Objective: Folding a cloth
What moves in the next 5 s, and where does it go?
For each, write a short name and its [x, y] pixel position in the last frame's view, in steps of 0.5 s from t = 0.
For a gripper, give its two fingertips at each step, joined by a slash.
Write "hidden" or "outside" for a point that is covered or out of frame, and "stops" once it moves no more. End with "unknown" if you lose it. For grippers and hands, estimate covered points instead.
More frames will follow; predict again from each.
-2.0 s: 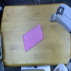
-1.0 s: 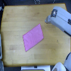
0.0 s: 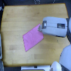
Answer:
pink cloth: [33, 37] [33, 37] [33, 37] [33, 37] [33, 37] [33, 37] [34, 37] [34, 36] [34, 37] [32, 38] [30, 41]
robot gripper: [40, 31]/[46, 32] [37, 32]/[43, 32] [37, 31]/[43, 32] [38, 31]/[43, 32] [38, 32]/[42, 32] [39, 32]/[41, 32] [40, 32]/[40, 32] [40, 30]/[41, 30] [38, 29]/[39, 29] [34, 32]/[34, 32] [30, 37]/[30, 37]

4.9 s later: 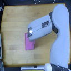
pink cloth: [30, 40] [29, 42] [29, 43] [29, 43] [29, 43] [29, 43] [29, 43] [28, 43] stops
robot gripper: [30, 37]/[31, 37] [28, 39]/[29, 39] [26, 41]/[27, 41] [26, 41]/[27, 41] [26, 40]/[27, 40] [25, 40]/[27, 40] [24, 39]/[28, 39] [24, 38]/[29, 38] [26, 32]/[32, 32] [29, 24]/[36, 25] [33, 18]/[41, 18]

